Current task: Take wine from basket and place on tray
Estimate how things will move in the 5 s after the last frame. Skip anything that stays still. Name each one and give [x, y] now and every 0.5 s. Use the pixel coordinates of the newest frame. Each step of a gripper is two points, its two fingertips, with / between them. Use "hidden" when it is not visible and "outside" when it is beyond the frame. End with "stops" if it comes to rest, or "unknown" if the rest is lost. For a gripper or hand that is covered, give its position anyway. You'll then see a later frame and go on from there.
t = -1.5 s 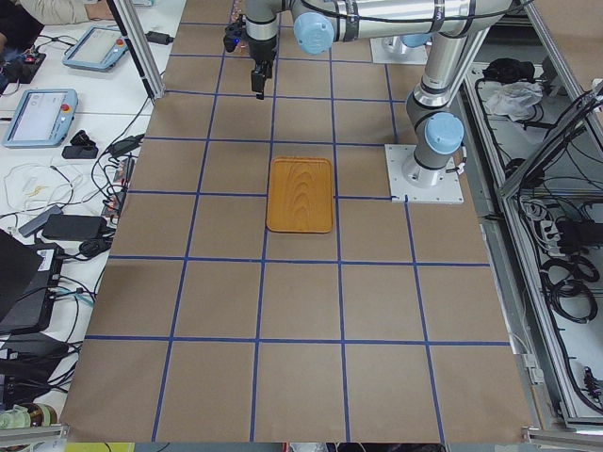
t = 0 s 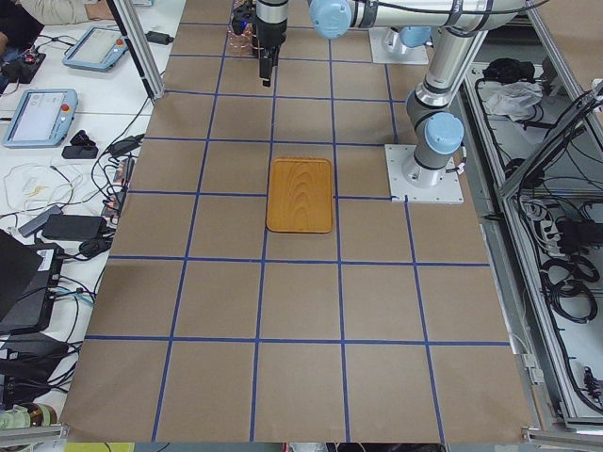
right gripper: [266, 86]/[268, 82] [270, 83]/[272, 79] [274, 80]/[276, 76] [278, 79]/[280, 75] [283, 80]/[283, 75] [287, 80]/[287, 76] [289, 80]/[289, 76] [287, 79]/[288, 74] [287, 77]/[288, 72] stops

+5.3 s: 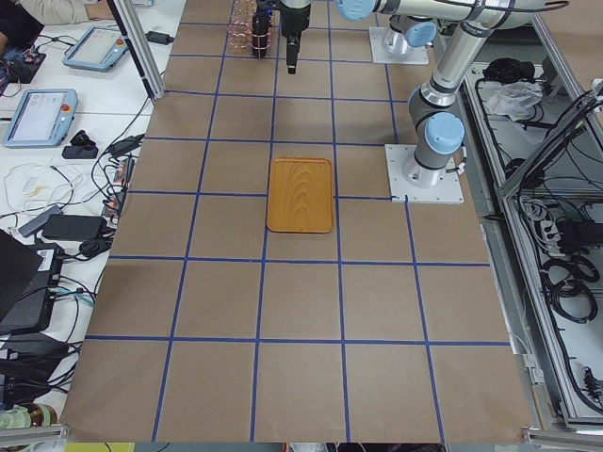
right gripper: [291, 73]/[292, 70] [292, 72]/[293, 68] [292, 72]/[293, 68] [292, 72]/[293, 68] [292, 71]/[293, 67] [291, 69]/[292, 64] [293, 60]/[294, 55] [295, 50]/[296, 46] [298, 41]/[299, 37] [292, 46]/[294, 42] [287, 50]/[289, 46]

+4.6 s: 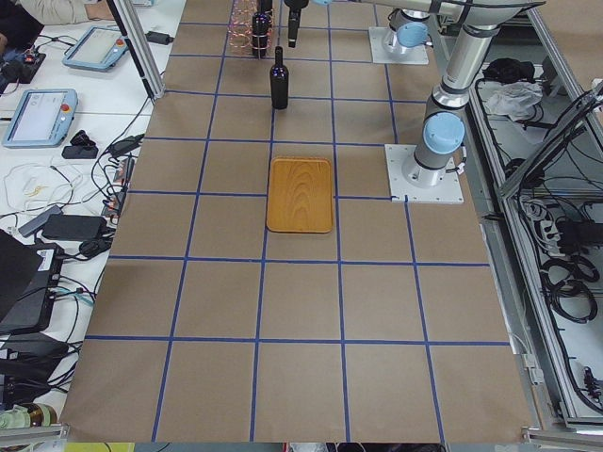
dark wine bottle: [280, 82] [280, 82] [280, 82] [280, 82] [280, 82] [280, 81] [281, 80] [279, 86] [275, 108] [270, 130] [281, 155]
right gripper: [291, 47]/[293, 43] [287, 50]/[288, 46] [282, 53]/[284, 49] [277, 56]/[279, 52] [278, 56]/[279, 53] [279, 55]/[280, 51] [279, 53]/[280, 49] [278, 59]/[279, 55] [272, 79]/[274, 76] [267, 100]/[268, 96] [276, 128]/[278, 125]

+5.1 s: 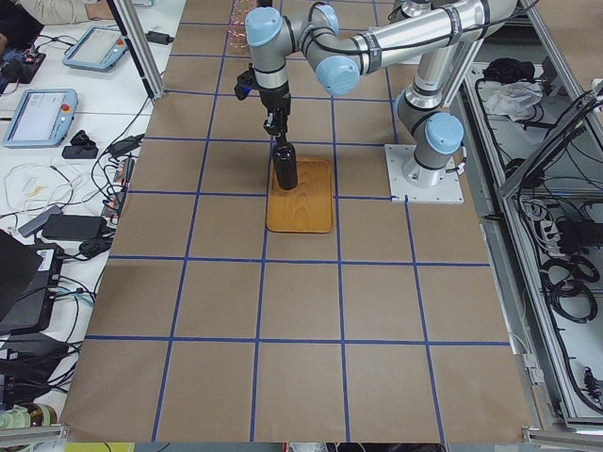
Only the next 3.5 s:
dark wine bottle: [285, 162] [289, 167] [293, 172] [298, 177] stops
right gripper: [279, 137]/[282, 133] [281, 144]/[284, 140] [283, 152]/[286, 146] [284, 160]/[288, 153] [285, 150]/[288, 145] [287, 119]/[289, 113] [290, 85]/[291, 81] [290, 72]/[291, 68]

